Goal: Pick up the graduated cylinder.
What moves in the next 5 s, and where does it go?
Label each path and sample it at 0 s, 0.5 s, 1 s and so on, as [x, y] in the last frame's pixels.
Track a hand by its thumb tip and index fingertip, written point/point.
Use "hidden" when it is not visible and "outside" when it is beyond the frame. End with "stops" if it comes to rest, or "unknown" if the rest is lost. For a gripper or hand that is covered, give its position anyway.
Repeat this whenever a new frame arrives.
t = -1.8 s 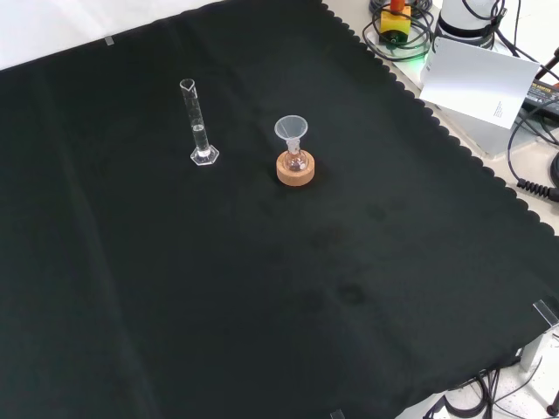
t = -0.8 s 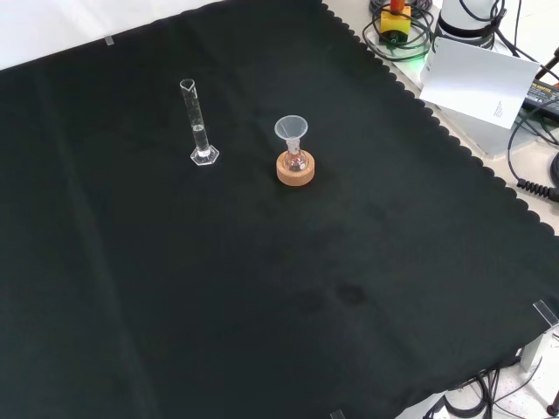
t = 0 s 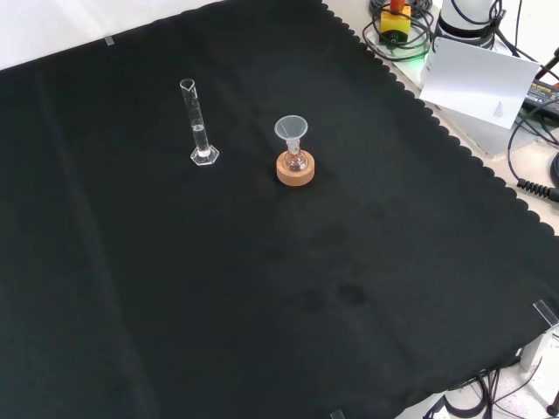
robot hand: outside [155, 8]/[209, 21] [149, 3]/[204, 18] [143, 14]/[201, 29] [147, 35]/[203, 48] [154, 54]/[207, 61] [159, 71]/[211, 72] [160, 90]/[211, 87] [164, 103]/[211, 97] [167, 114]/[212, 107] [169, 122]/[212, 115]

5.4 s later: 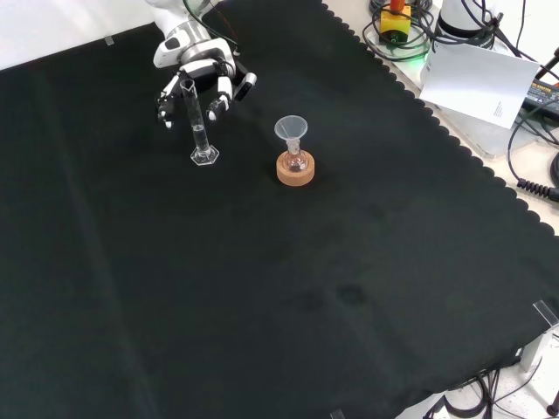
glass graduated cylinder: [197, 125] [197, 125] [197, 125] [197, 125] [198, 124] [198, 123] [198, 120] [199, 109] [205, 92] [225, 75] [249, 68]
robot hand: [169, 125]/[212, 117] [174, 129]/[214, 119] [177, 133]/[214, 123] [179, 135]/[213, 125] [182, 134]/[211, 125] [186, 132]/[208, 124] [189, 128]/[207, 123] [190, 119]/[209, 116] [194, 102]/[216, 101] [212, 84]/[236, 84] [237, 78]/[260, 77]

